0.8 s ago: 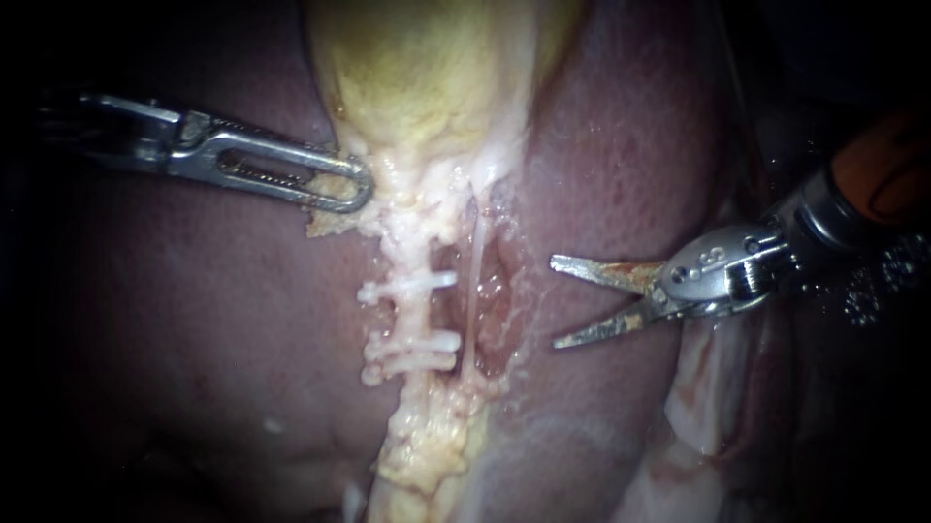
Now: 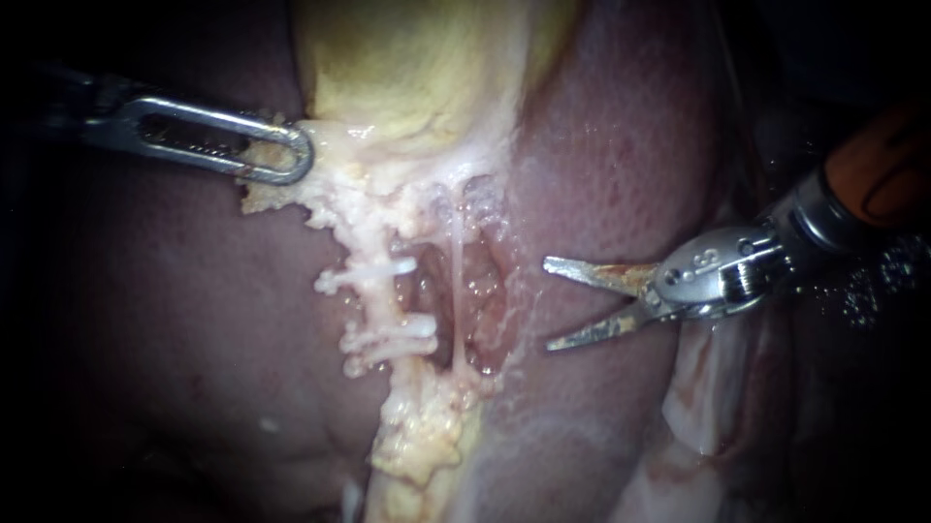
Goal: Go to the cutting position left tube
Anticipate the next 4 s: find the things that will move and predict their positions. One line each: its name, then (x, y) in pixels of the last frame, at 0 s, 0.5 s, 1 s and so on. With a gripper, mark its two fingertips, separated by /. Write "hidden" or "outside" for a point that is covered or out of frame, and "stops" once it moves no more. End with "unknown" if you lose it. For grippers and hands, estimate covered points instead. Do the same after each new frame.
white tube with clips: (378, 302) (378, 303) (378, 303) (378, 304) (375, 307) (377, 307) (361, 307) (349, 319) (337, 331)
right gripper: (545, 263)/(547, 346) (504, 263)/(508, 344) (463, 264)/(469, 343) (423, 270)/(430, 346) (387, 298)/(388, 372) (332, 282)/(327, 347) (292, 276)/(295, 349) (278, 299)/(282, 376) (263, 321)/(269, 404)

